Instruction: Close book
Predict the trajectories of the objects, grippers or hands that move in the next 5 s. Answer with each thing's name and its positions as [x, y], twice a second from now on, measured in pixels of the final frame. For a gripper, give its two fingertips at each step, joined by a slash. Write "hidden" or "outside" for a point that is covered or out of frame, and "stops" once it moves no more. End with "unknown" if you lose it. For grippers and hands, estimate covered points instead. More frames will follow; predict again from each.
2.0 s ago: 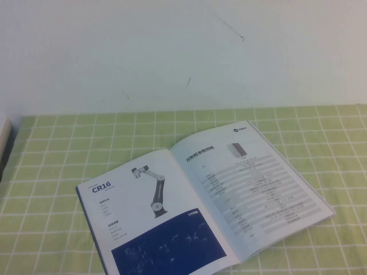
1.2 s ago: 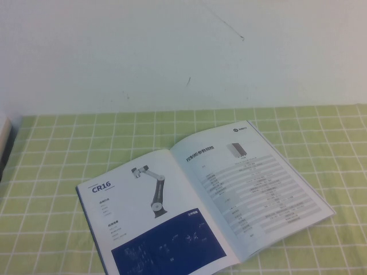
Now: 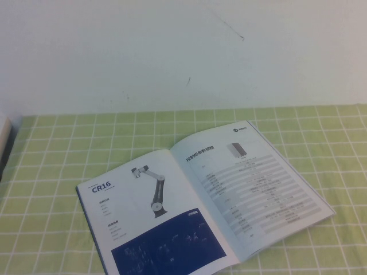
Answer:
robot catalogue book: [201, 205] [201, 205] [201, 205] [201, 205] [200, 205] [198, 206] [197, 207] [197, 207] [197, 207] [197, 208] [200, 213]
robot's left gripper: outside outside [70, 226]/[70, 226] [101, 254]/[101, 254] [100, 263]/[100, 263] [94, 262]/[94, 262] [93, 270]/[93, 270] [103, 254]/[103, 254] [88, 256]/[88, 256] [90, 246]/[90, 246] [88, 247]/[88, 247]
robot's right gripper: outside outside [335, 159]/[335, 159] [290, 201]/[290, 201] [284, 216]/[284, 216] [283, 222]/[283, 222] [283, 224]/[283, 224] [283, 224]/[283, 224] [283, 225]/[283, 225] [282, 230]/[282, 230] [279, 256]/[279, 256]

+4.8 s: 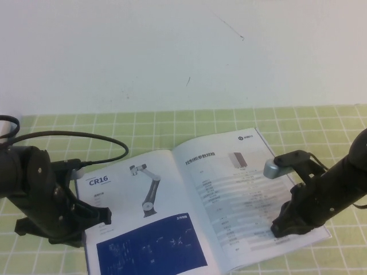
robot catalogue book: [197, 210] [203, 219] [203, 219] [203, 219] [204, 218] [205, 217] [205, 217] [205, 217] [205, 217] [206, 216] [212, 212]
robot's left gripper: [90, 244]/[90, 244] [79, 248]/[80, 248] [84, 246]/[84, 246] [90, 251]/[90, 251] [162, 237]/[162, 237] [203, 201]/[203, 201] [134, 213]/[134, 213] [87, 228]/[87, 228] [90, 241]/[90, 241] [94, 242]/[94, 242] [162, 251]/[163, 251]
robot's right gripper: [280, 240]/[280, 240] [280, 261]/[280, 261] [280, 260]/[280, 260] [280, 259]/[280, 259] [279, 259]/[279, 259] [300, 205]/[300, 205] [303, 201]/[303, 201] [303, 246]/[303, 246] [302, 253]/[302, 253] [302, 252]/[302, 252] [289, 249]/[289, 249]

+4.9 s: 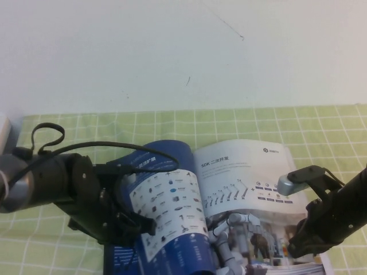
robot catalogue book: [212, 212] [210, 212] [208, 213] [206, 216] stops
robot's left gripper: [144, 250]/[144, 250] [232, 213]/[232, 213] [159, 215]/[159, 215] [91, 216]/[91, 216] [96, 234]/[96, 234] [95, 238]/[95, 238] [116, 241]/[116, 241] [90, 234]/[90, 234] [90, 239]/[90, 239] [97, 239]/[97, 239] [92, 240]/[92, 240]
robot's right gripper: [293, 250]/[293, 250] [284, 225]/[284, 225] [292, 197]/[292, 197] [291, 253]/[291, 253] [291, 253]/[291, 253] [291, 253]/[291, 253] stops

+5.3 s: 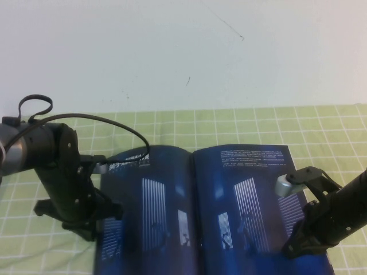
robot catalogue book: [209, 215] [235, 208] [261, 202] [262, 207] stops
robot's left gripper: [107, 241]/[107, 241] [190, 204]/[190, 204] [187, 192]/[187, 192] [70, 159]/[70, 159] [31, 214]/[31, 214] [27, 214]/[27, 214] outside outside stops
robot's right gripper: [288, 251]/[288, 251] [289, 249]/[289, 249] [358, 176]/[358, 176] outside outside outside stops

